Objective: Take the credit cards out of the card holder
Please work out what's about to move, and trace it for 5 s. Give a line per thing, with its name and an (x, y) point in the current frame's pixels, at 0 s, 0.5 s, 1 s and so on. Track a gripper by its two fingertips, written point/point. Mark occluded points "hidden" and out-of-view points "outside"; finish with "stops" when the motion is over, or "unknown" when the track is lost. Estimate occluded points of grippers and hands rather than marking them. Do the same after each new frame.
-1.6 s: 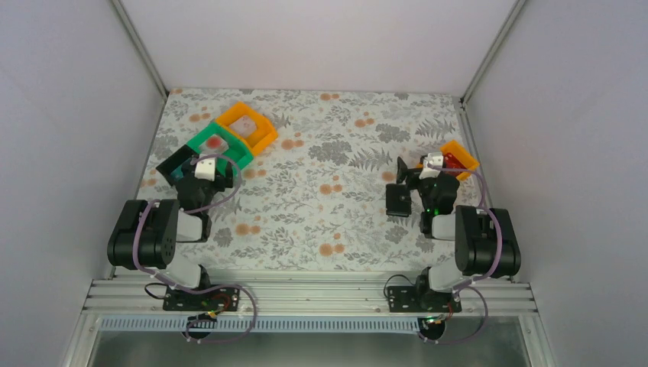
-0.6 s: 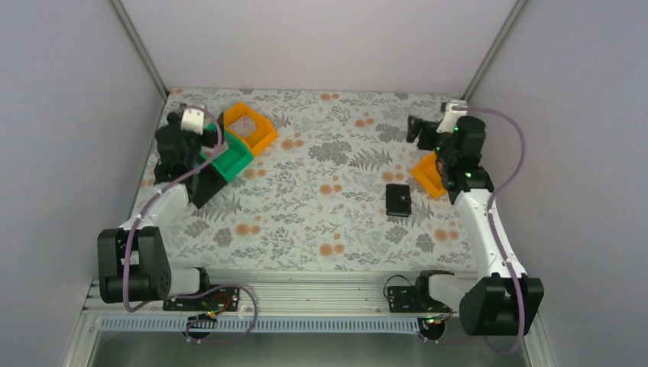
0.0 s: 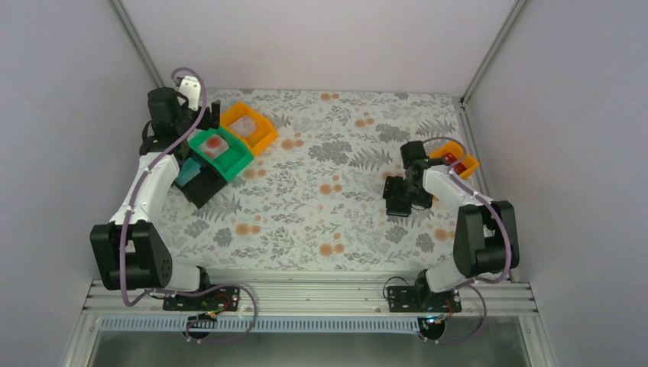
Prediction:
black card holder: (398, 200) (398, 200) (391, 195) (350, 170) (310, 145) (287, 141) (287, 152) (289, 164) (294, 173) (300, 169) (295, 157)
robot's left gripper: (184, 94)/(219, 102) (187, 98)/(222, 106) (197, 103)/(229, 113) (231, 117)/(257, 130) (277, 127)/(290, 143) (284, 133)/(287, 136) (283, 135)/(284, 138) (288, 151)/(289, 156) (293, 154)/(294, 165) (294, 168)/(294, 171) (284, 143)/(287, 146)
robot's right gripper: (388, 195)/(417, 202) (385, 207)/(411, 213) (383, 206)/(404, 209) (353, 187)/(372, 187) (290, 146)/(309, 143) (277, 158)/(296, 151) (301, 170)/(326, 150) (298, 158)/(311, 134) (300, 163)/(301, 159) (304, 162)/(305, 157) (311, 135)/(322, 132)

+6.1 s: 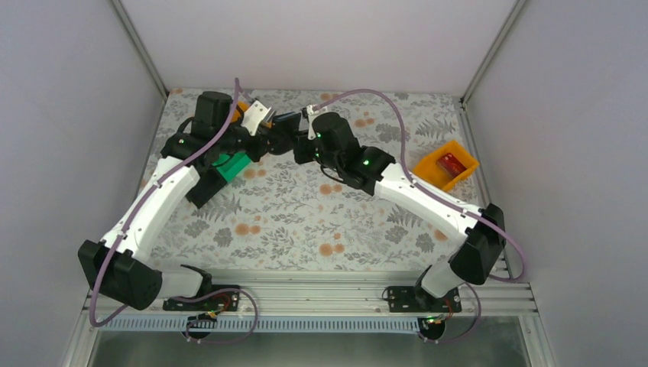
black card holder: (285, 132) (290, 146) (295, 159) (298, 168) (296, 171) (292, 174) (292, 173) (289, 138) (292, 142) (296, 155) (299, 168)
robot's left gripper: (280, 136)/(282, 138) (283, 141)/(285, 144) (289, 155)/(290, 158) (291, 170)/(291, 174) (291, 172)/(290, 176) (286, 174)/(286, 178) (288, 176)/(287, 180) (282, 139)/(284, 143) (285, 142)/(287, 145) (290, 156)/(290, 160) (293, 167)/(293, 171)
robot's right gripper: (295, 134)/(297, 134) (361, 140)/(362, 140) (323, 142)/(335, 133) (317, 167)/(322, 150) (315, 167)/(317, 153) (304, 169)/(305, 159) (307, 172)/(307, 171) (302, 162)/(322, 139) (307, 152)/(329, 135) (315, 158)/(330, 139) (309, 177)/(314, 151)

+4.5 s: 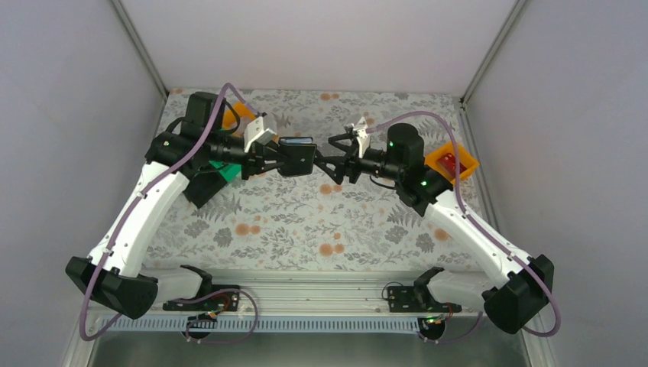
black card holder: (297, 156) (299, 168) (302, 164) (314, 137) (312, 138) (308, 137) (301, 139) (302, 145) (304, 151) (303, 159) (303, 161)
robot's left gripper: (290, 157)/(291, 161) (293, 168)/(293, 172) (294, 167)/(293, 178) (287, 124)/(303, 152) (291, 124)/(312, 152) (281, 123)/(303, 151) (286, 138)/(293, 152) (290, 154)/(291, 156) (288, 156)/(289, 159) (289, 163)/(289, 166) (289, 165)/(289, 168)
robot's right gripper: (314, 160)/(329, 140) (308, 177)/(313, 152) (304, 172)/(304, 168) (316, 141)/(320, 141) (311, 142)/(316, 143) (309, 144)/(313, 144) (303, 146)/(306, 144) (302, 156)/(311, 148) (318, 178)/(329, 158) (317, 168)/(320, 161) (302, 171)/(304, 163)

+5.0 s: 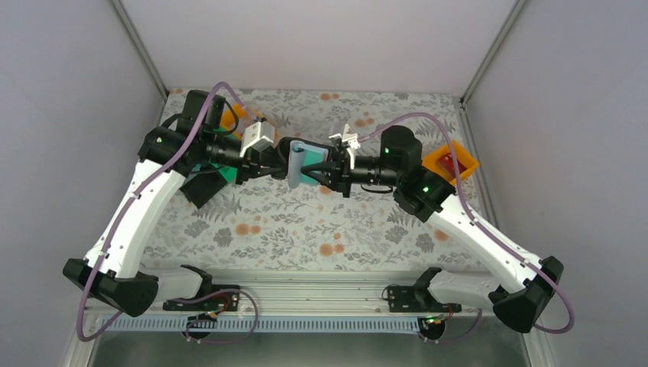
black card holder: (303, 161) (302, 152) (301, 148) (300, 156) (299, 161) (299, 162) (298, 163) (297, 164) (295, 161) (299, 155) (304, 150)
robot's left gripper: (289, 165)/(289, 168) (281, 139)/(289, 174) (285, 137)/(293, 155) (285, 155)/(286, 156) (283, 159)/(283, 161) (284, 161)/(284, 162) (284, 162)/(284, 164) (284, 163)/(284, 165) (284, 159)/(284, 161) (284, 156)/(284, 158) (268, 131)/(277, 150)
robot's right gripper: (302, 170)/(304, 163) (303, 154)/(306, 152) (300, 153)/(303, 151) (308, 165)/(315, 156) (317, 180)/(325, 166) (318, 172)/(325, 162) (320, 173)/(329, 160) (310, 175)/(317, 161) (308, 177)/(317, 159) (308, 171)/(311, 165) (321, 163)/(323, 161)

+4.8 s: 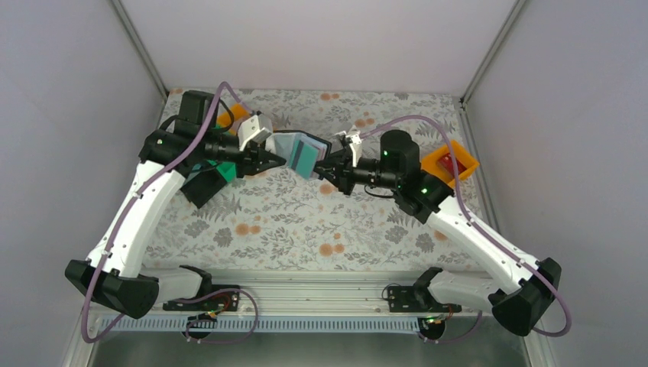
black card holder: (302, 152) (307, 148) (305, 147) (312, 143) (309, 152) (314, 125) (311, 120) stops
robot's left gripper: (282, 150)/(284, 161) (259, 120)/(276, 150) (282, 116)/(297, 144) (267, 111)/(288, 137) (281, 125)/(287, 157) (281, 122)/(297, 151) (274, 118)/(294, 140) (296, 118)/(313, 146) (292, 119)/(308, 146) stops
robot's right gripper: (312, 165)/(313, 162) (324, 163)/(327, 161) (317, 160)/(320, 158) (325, 159)/(327, 157) (324, 166)/(326, 163) (322, 136)/(325, 135) (323, 139)/(326, 139) (309, 135)/(312, 135) stops

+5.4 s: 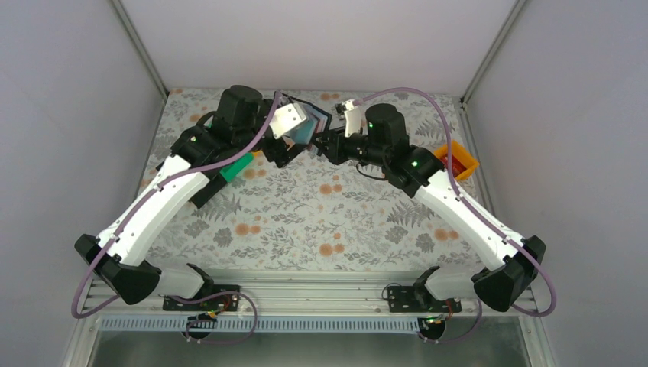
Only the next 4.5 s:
black card holder: (308, 123) (307, 123) (306, 123) (309, 126) (308, 127) (312, 128) (312, 130) (303, 142) (302, 156) (303, 160)
robot's left gripper: (287, 113)/(307, 146) (284, 118)/(301, 153) (288, 118)/(304, 154) (279, 104)/(301, 139) (281, 99)/(304, 132) (287, 98)/(311, 129) (273, 93)/(300, 121) (267, 111)/(286, 150) (278, 129)/(285, 162) (279, 161)/(279, 164)
robot's right gripper: (311, 138)/(314, 137) (310, 140)/(313, 139) (311, 140)/(314, 139) (312, 140)/(314, 139) (311, 140)/(314, 140) (314, 141)/(317, 141) (316, 143)/(318, 142) (318, 158)/(320, 155) (321, 170)/(322, 166) (322, 171)/(322, 167)

